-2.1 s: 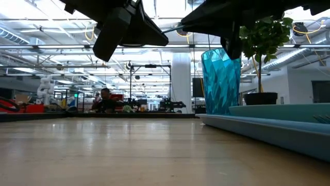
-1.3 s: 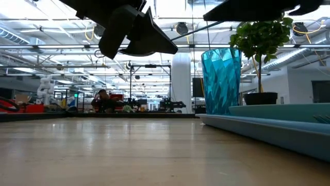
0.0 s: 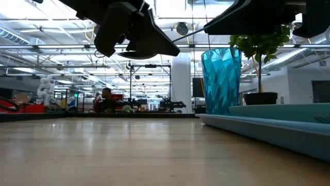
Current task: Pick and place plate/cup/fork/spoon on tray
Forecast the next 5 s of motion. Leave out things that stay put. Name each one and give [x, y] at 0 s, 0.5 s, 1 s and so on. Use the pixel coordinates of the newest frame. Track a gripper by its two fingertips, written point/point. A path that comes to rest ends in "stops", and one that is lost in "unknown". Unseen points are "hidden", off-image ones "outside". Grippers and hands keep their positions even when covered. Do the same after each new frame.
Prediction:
teal spoon: [164, 43] [164, 43] [166, 38] [174, 21] hidden hidden hidden hidden hidden hidden hidden
robot's left gripper: [178, 53]/[178, 53] [178, 52]/[179, 55] [180, 26]/[183, 28] outside outside outside outside outside outside outside outside
robot's right gripper: [207, 31]/[206, 30] [207, 30]/[206, 30] [211, 26]/[210, 26] outside outside outside outside outside outside outside outside

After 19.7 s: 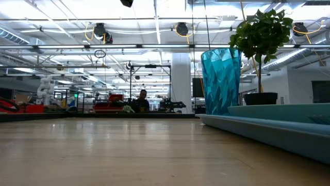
robot's left gripper: outside outside outside [162, 2]/[163, 2] [161, 27]/[161, 26] [158, 41]/[158, 40] [157, 47]/[157, 47] [133, 46]/[133, 46] [114, 50]/[113, 50] stops
robot's right gripper: outside outside outside outside [303, 22]/[303, 22] [291, 43]/[291, 43] [294, 45]/[294, 45] [294, 41]/[294, 41] [283, 41]/[283, 41] [268, 48]/[268, 48] [259, 53]/[259, 53]

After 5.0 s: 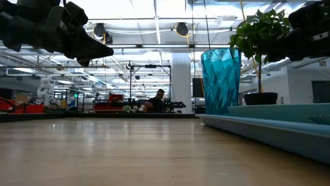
robot's left gripper: [113, 52]/[113, 51] [102, 41]/[101, 41] [92, 43]/[91, 43] [85, 39]/[84, 39] [76, 40]/[76, 39] stops

